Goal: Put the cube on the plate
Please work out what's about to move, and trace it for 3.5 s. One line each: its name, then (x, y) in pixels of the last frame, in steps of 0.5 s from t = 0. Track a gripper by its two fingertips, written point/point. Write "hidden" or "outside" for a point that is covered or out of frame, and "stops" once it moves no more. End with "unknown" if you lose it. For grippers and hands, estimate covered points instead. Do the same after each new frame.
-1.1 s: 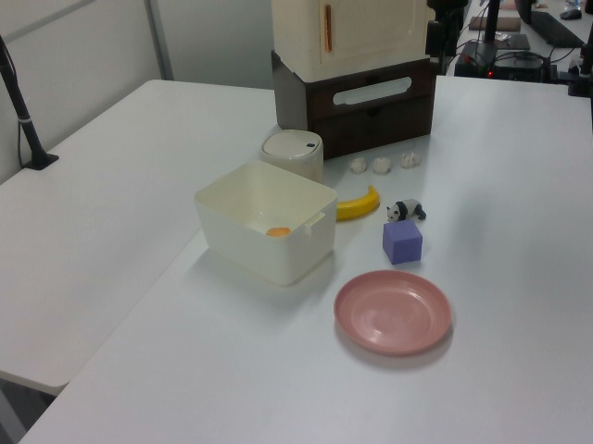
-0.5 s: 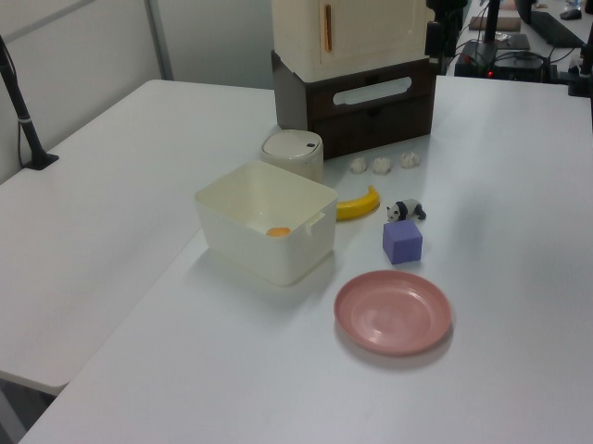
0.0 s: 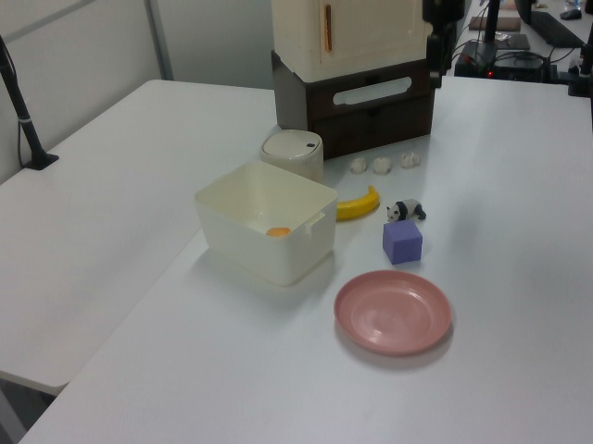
purple cube: (402, 241) (402, 241) (402, 241) (401, 241) (397, 235) (396, 245) (399, 293) (394, 298)
gripper: (448, 68)/(437, 85) (428, 132)/(432, 154) (410, 198)/(420, 223) (401, 225)/(410, 251) (397, 224)/(402, 242) (399, 236)/(403, 257) (400, 280)/(400, 313) (397, 217)/(390, 251)

